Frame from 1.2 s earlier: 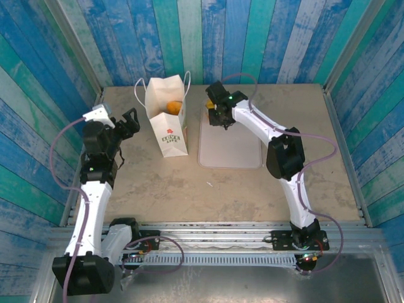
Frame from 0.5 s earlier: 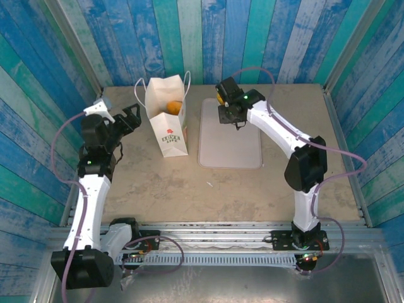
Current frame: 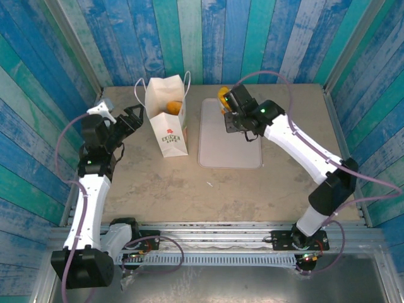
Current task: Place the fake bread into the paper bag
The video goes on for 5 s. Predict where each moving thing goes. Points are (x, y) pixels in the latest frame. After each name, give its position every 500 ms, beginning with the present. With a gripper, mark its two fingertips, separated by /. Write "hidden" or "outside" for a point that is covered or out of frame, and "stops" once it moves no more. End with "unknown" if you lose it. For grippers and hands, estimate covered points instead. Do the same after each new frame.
orange twisted fake bread: (225, 99) (218, 83) (185, 65) (163, 73) (160, 87) (162, 92) hidden hidden (172, 110) stops
metal tongs: (232, 109) (229, 99) (200, 88) (177, 95) (171, 104) (171, 108) (171, 108) (178, 104) (194, 107) (215, 126) (236, 144)
robot's left gripper: (128, 117)/(142, 106) (135, 118)/(148, 106) (142, 110)/(149, 100) (143, 106)/(147, 100) (144, 106)/(146, 104) (143, 107)/(145, 105) (143, 107)/(145, 105) (142, 110)/(147, 104) (136, 111)/(145, 103) (124, 135)/(140, 128) (124, 151)/(139, 141)
robot's right gripper: (231, 121)/(237, 120) (234, 116)/(240, 115) (209, 96)/(217, 93) (176, 111)/(182, 108) (178, 122)/(184, 118) (179, 125)/(187, 120) (179, 125)/(189, 119) (182, 120)/(191, 115) (201, 117)/(212, 112) (246, 134)/(256, 131) (240, 151)/(249, 149)

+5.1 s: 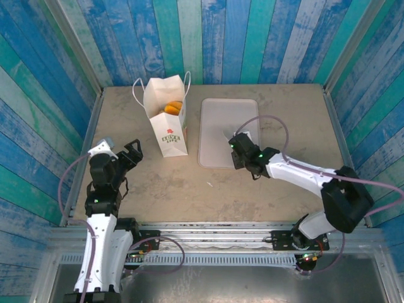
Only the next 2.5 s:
metal tongs: (240, 148) (243, 157) (244, 161) stops
robot's left gripper: (123, 152)/(138, 141) (121, 153)/(136, 141) (117, 150)/(132, 137) (102, 149)/(116, 132) (104, 150)/(121, 136) (115, 143)/(136, 137)
robot's right gripper: (238, 154)/(247, 152) (240, 166)/(251, 163) (239, 169)/(256, 167) (251, 148)/(276, 146) (281, 148)/(305, 149) (275, 142)/(297, 141)

